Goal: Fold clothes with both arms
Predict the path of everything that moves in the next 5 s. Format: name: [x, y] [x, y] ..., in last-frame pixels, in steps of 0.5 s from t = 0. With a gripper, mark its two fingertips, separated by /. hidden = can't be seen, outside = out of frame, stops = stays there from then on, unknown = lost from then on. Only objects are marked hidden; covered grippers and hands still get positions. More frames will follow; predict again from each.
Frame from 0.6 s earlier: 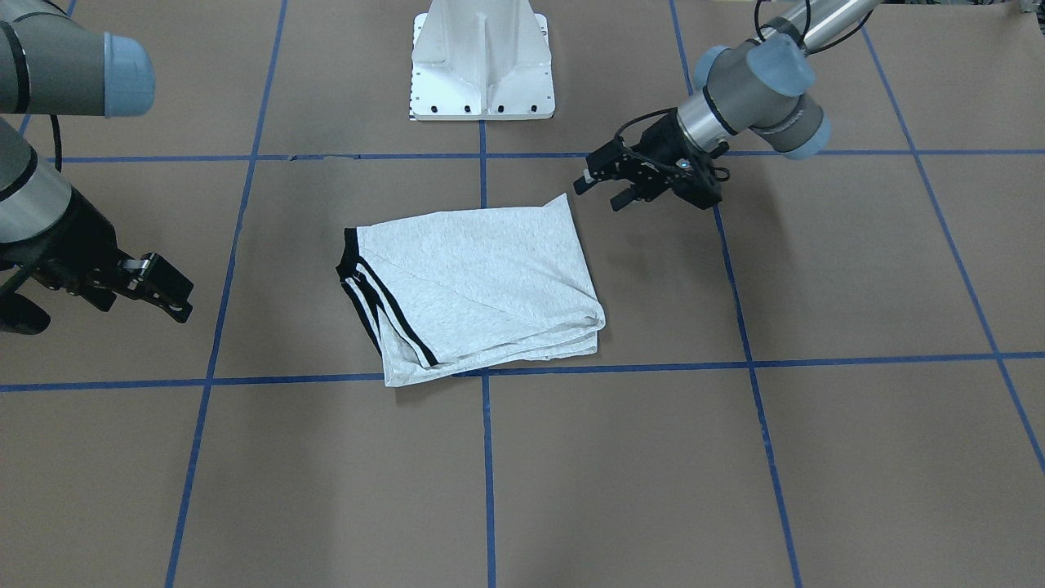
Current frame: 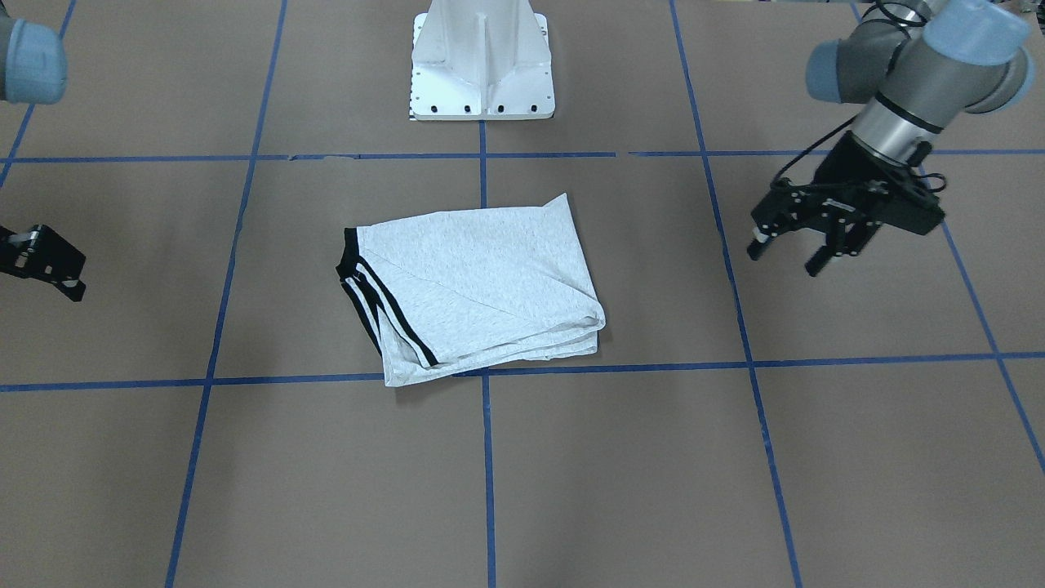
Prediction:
robot's left gripper: [796, 271]/[743, 256] [1016, 294]/[937, 282] outside outside outside outside stops
robot's right gripper: [82, 296]/[0, 301] outside outside outside outside outside outside outside outside outside outside

